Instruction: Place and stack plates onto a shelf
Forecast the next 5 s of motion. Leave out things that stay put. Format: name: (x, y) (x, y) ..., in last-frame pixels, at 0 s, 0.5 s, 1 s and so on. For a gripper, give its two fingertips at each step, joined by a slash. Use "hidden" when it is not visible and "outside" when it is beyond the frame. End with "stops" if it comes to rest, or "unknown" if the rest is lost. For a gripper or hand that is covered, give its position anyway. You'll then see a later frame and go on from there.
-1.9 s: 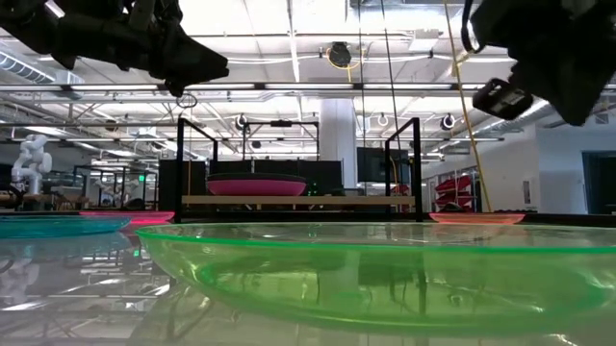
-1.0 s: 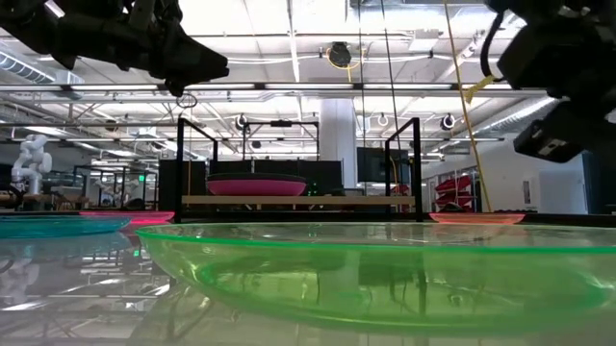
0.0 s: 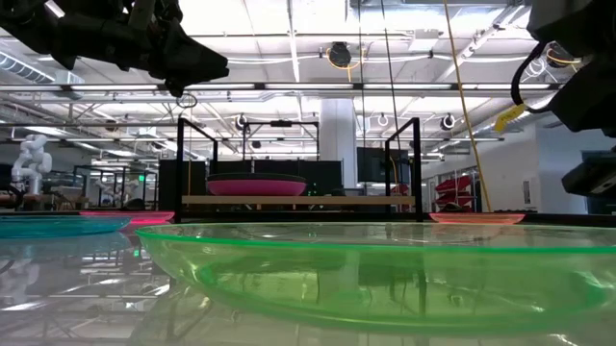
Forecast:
blue-gray plate: hidden (565, 108) (366, 99) (317, 84) (289, 120) (261, 156) (261, 171) stops
robot's left gripper: (229, 72)/(227, 62) (229, 74)/(228, 65) (229, 77)/(229, 68) (225, 88)/(228, 80) (227, 82)/(229, 74) (227, 81)/(229, 73) (227, 80)/(229, 74) (222, 97)/(225, 88) (229, 73)/(231, 63) (221, 38)/(218, 30) (77, 113)/(45, 104)
robot's right gripper: outside (559, 129)/(559, 129) (381, 109)/(381, 109) (357, 93)/(357, 93) (310, 112)/(310, 112) (297, 161)/(298, 161) (293, 144)/(296, 147) (300, 47)/(302, 54) (325, 30)/(327, 37) (325, 42)/(327, 48) (324, 47)/(326, 53)

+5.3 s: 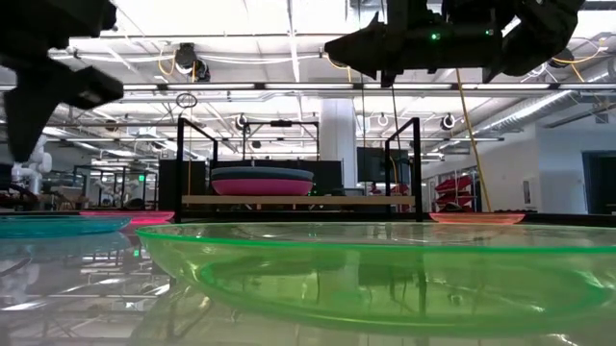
pale peach plate: hidden hidden hidden (3, 127) (145, 138) (248, 105) (279, 99) (275, 120) (272, 141) (267, 154) (261, 163)
robot's left gripper: (17, 161)/outside outside outside outside (189, 108)/(188, 107) (253, 91)/(253, 91) (247, 95)/(247, 95) (244, 141)/(245, 141) (242, 144)/(245, 143) (239, 137)/(242, 135) (239, 115)/(246, 111)
robot's right gripper: (324, 48)/(326, 54) (324, 57)/(326, 63) (324, 59)/(326, 64) (324, 59)/(326, 65) (324, 59)/(326, 65) (324, 58)/(326, 64) (324, 60)/(326, 66) (324, 60)/(326, 66) (324, 61)/(326, 67) stops

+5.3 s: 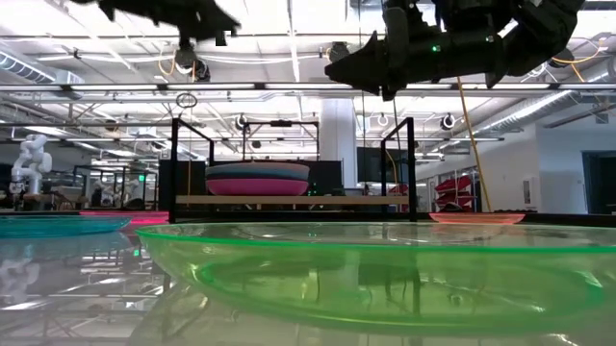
translucent orange plate: (476, 219) (476, 219) (476, 219) (476, 219) (476, 219) (476, 219) (476, 219) (498, 219) stops
robot's left gripper: (237, 34)/(241, 26) (186, 2)/outside (189, 53)/(188, 41) (189, 53)/(188, 41) (189, 59)/(189, 47) (189, 62)/(189, 50) (189, 66)/(189, 55) stops
robot's right gripper: (325, 71)/(327, 76) (370, 73)/(372, 77) (408, 82)/(409, 85) (450, 142)/(450, 145) (471, 199)/(470, 197) (471, 211)/(473, 199) (480, 225)/(482, 213) (480, 215)/(480, 215) (458, 162)/(458, 162) (485, 203)/(489, 198) (494, 229)/(501, 221)

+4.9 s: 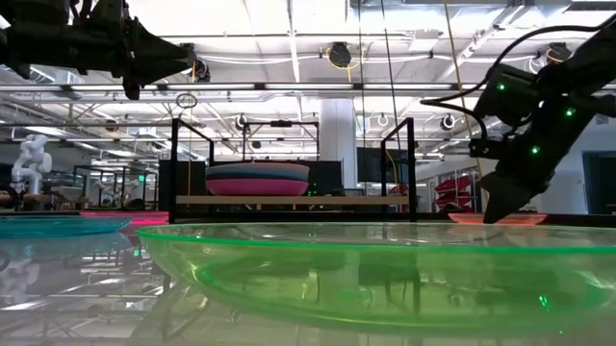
translucent orange plate: (498, 219) (496, 217) (477, 193) (425, 123) (379, 117) (354, 151) (355, 185) (353, 188) stops
robot's left gripper: (189, 67)/(189, 56) (189, 67)/(189, 56) (189, 67)/(189, 56) (189, 67)/(189, 55) (189, 67)/(189, 56) (189, 67)/(189, 56) (189, 68)/(189, 56) (189, 68)/(189, 57) (189, 68)/(189, 57) (191, 78)/(192, 68) (197, 107)/(200, 100)
robot's right gripper: (494, 230)/(502, 222) (498, 226)/(498, 225) (452, 187)/(452, 187) (416, 75)/(416, 75) (359, 55)/(359, 55) (337, 132)/(337, 132) (336, 181)/(336, 181) (333, 181)/(333, 181) (330, 180)/(333, 179) (311, 67)/(314, 68) (314, 59)/(315, 61)

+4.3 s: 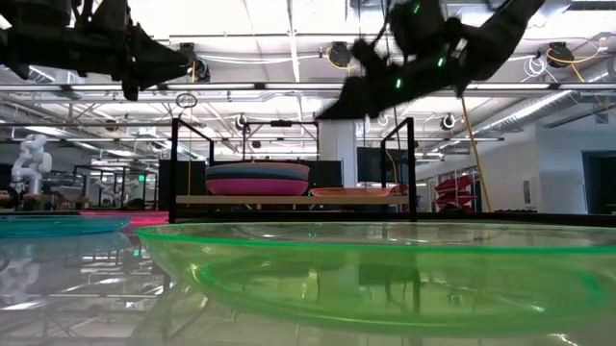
translucent pink plate: (127, 217) (127, 217) (127, 217) (127, 217) (127, 217) (127, 217) (121, 213) (117, 191) (124, 139) (212, 68) (294, 83)
robot's left gripper: (189, 72)/(189, 62) (194, 92)/(197, 83) (196, 125)/(201, 120) (163, 153)/(169, 154) (136, 194)/(139, 200) (122, 215)/(126, 223) (125, 224)/(125, 225) (134, 186)/(134, 186) (142, 135)/(142, 135) (198, 69)/(198, 69) (290, 81)/(290, 81)
robot's right gripper: (313, 120)/(317, 120) (312, 58)/(314, 61) (318, 73)/(320, 74) (318, 70)/(320, 73) (318, 74)/(320, 76) (319, 77)/(321, 79) (319, 77)/(321, 79) (319, 78)/(321, 81) (319, 76)/(321, 79) (318, 71)/(320, 74) outside/(350, 2)

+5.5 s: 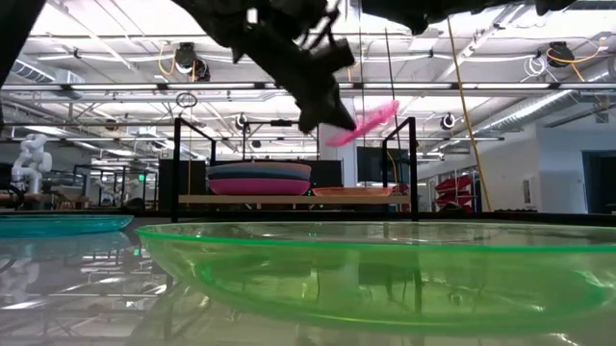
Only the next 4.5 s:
translucent pink plate: (362, 124) (359, 164) (356, 179) (354, 189) stops
robot's left gripper: (354, 126)/(354, 126) (347, 165)/(347, 166) (338, 167)/(338, 171) (328, 151)/(328, 163) (266, 42)/(270, 44) (228, 38)/(231, 33) (224, 52)/(227, 49) (225, 49)/(228, 45) (224, 54)/(227, 50) (224, 56)/(227, 52)
robot's right gripper: (364, 2)/(363, 8) outside outside/(369, 4) (370, 6)/(369, 11) (373, 19)/(372, 24) (363, 35)/(363, 39) (352, 68)/(349, 73) (405, 54)/(395, 69) (406, 143)/(391, 156) (400, 201)/(378, 217)

